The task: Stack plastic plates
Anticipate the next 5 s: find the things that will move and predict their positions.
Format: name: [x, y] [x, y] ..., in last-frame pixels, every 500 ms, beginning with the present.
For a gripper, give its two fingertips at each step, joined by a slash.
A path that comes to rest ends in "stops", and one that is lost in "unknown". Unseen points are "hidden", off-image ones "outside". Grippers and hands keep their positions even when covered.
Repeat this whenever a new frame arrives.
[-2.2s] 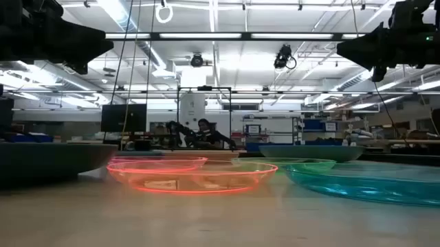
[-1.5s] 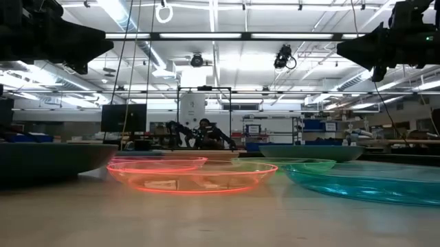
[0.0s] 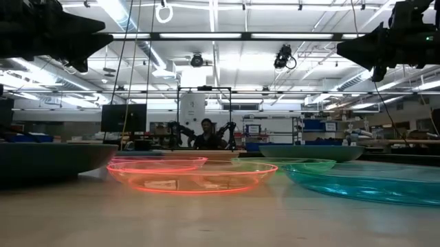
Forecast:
robot's left gripper: [113, 40]/[105, 28] [115, 52]/[109, 37] [131, 68]/[132, 59] [129, 107]/[131, 104] [118, 139]/[120, 140] [111, 151]/[109, 155] [110, 152]/[107, 156] [110, 152]/[107, 156] [110, 152]/[107, 156] [109, 152]/[107, 156] [111, 149]/[109, 152]
robot's right gripper: [337, 46]/[337, 51] [341, 33]/[341, 38] [324, 52]/[325, 55] [305, 75]/[306, 78] [268, 86]/[269, 87] [262, 93]/[263, 94] [261, 99]/[262, 99] [261, 99]/[262, 99] [261, 99]/[262, 100] [266, 111]/[267, 111] [280, 127]/[281, 126]

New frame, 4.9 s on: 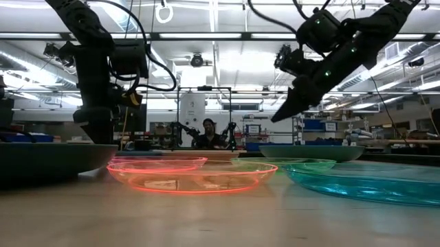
large opaque green plate: [311, 154] [311, 154] [311, 154] [311, 154] [311, 154] [311, 154] [311, 154] [311, 154] [298, 151] [266, 137] [212, 121]
robot's left gripper: [109, 152]/[107, 155] [139, 134]/[137, 136] [193, 98]/[193, 101] [211, 90]/[209, 91] [244, 123]/[240, 127] [269, 128]/[262, 136] [284, 132]/[280, 139] [279, 149]/[275, 156] [273, 155]/[273, 156] [258, 131]/[258, 132] [198, 117]/[198, 117]
robot's right gripper: [274, 121]/[275, 121] [305, 143]/[304, 141] [284, 127]/[287, 124] [307, 116]/[312, 115] [323, 121]/[327, 119] [338, 123]/[342, 120] [339, 119]/[344, 117] [338, 118]/[343, 116] [334, 114]/[339, 114] [333, 100]/[338, 100] [312, 87]/[316, 87]

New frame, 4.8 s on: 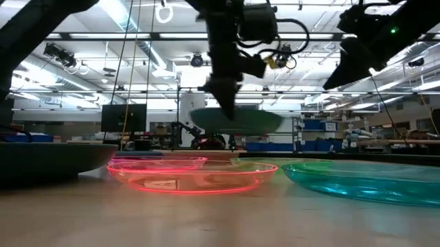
large opaque green plate: [236, 121] [176, 121] [155, 130] [134, 138] [113, 147] stops
robot's left gripper: [227, 118]/[227, 118] [172, 118]/[172, 119] [135, 127]/[135, 128] [119, 144]/[119, 144] [116, 145]/[116, 147] [131, 128]/[128, 133] [147, 123]/[140, 125] [72, 81]/[61, 66] outside outside outside
robot's right gripper: [324, 87]/[329, 86] [296, 89]/[299, 86] [277, 101]/[279, 100] [272, 103]/[273, 101] [269, 101]/[271, 100] [268, 104]/[269, 103] [263, 98]/[264, 97] [260, 96]/[262, 95] [253, 95]/[256, 94] [258, 103]/[260, 102] [259, 98]/[260, 95]

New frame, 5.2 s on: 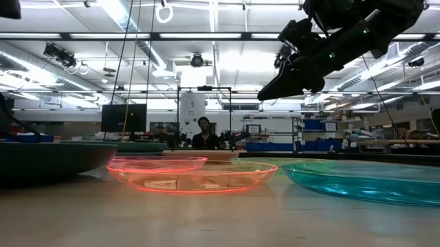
dark green plate: [38, 162] [37, 142] [36, 123] [34, 104] [91, 92] [115, 111] [115, 132] [114, 138] [113, 141] stops
robot's left gripper: outside outside outside outside [83, 85]/[82, 86] [104, 113]/[104, 114] [102, 134]/[102, 135] [111, 138]/[110, 138] [110, 138]/[109, 140] [141, 127]/[137, 130] [174, 113]/[172, 117]
robot's right gripper: [260, 97]/[260, 95] [260, 97]/[260, 95] [261, 98]/[260, 96] [262, 100]/[261, 98] [265, 103]/[264, 101] [266, 104]/[265, 102] [262, 101]/[263, 98] [260, 100]/[262, 98] [260, 100]/[262, 99] [262, 103]/[264, 102] [267, 109]/[269, 106]

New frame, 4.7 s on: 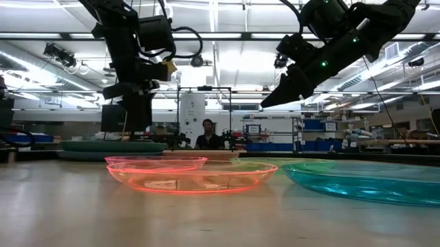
opaque peach plate: [200, 156] [200, 156] [200, 156] [200, 156] [200, 156] [201, 156] [201, 135] [173, 135] [144, 134] [115, 134] [115, 143]
robot's left gripper: [150, 125]/[146, 127] [194, 99]/[193, 102] [201, 125]/[198, 128] [213, 142]/[210, 146] [205, 158]/[202, 162] [201, 162]/[201, 163] [195, 137]/[195, 138] [165, 114]/[165, 114] [130, 130]/[130, 131] [126, 135]/[126, 135] [132, 131]/[134, 133]
robot's right gripper: [263, 104]/[264, 103] [274, 115]/[276, 112] [285, 124]/[288, 120] [285, 125]/[287, 121] [286, 129]/[288, 126] [284, 128]/[286, 125] [284, 128]/[286, 125] [280, 125]/[283, 121] [275, 118]/[277, 114] stops

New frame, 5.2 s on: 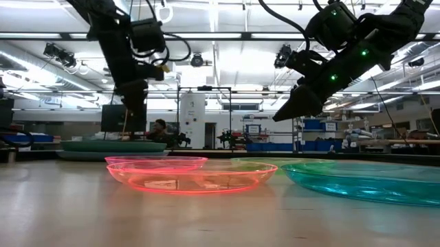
translucent pink plate: [157, 165] [157, 165] [157, 165] [157, 165] [157, 165] [158, 165] [160, 152] [165, 116] [149, 114] [124, 128] [118, 133]
robot's left gripper: [144, 123]/[145, 124] [155, 121]/[148, 123] [142, 129]/[127, 134] [121, 129]/[96, 138] [131, 154]/[110, 167] [123, 165]/[114, 171] [126, 152]/[125, 153] [146, 105]/[145, 105] [137, 109]/[137, 109] [122, 123]/[122, 123] [115, 130]/[115, 130]
robot's right gripper: [275, 118]/[277, 115] [274, 119]/[276, 115] [273, 117]/[275, 114] [271, 115]/[274, 112] [271, 114]/[273, 112] [271, 114]/[273, 112] [270, 113]/[272, 111] [270, 113]/[272, 111] [270, 114]/[272, 112] [270, 112]/[271, 110] [270, 110]/[271, 108]

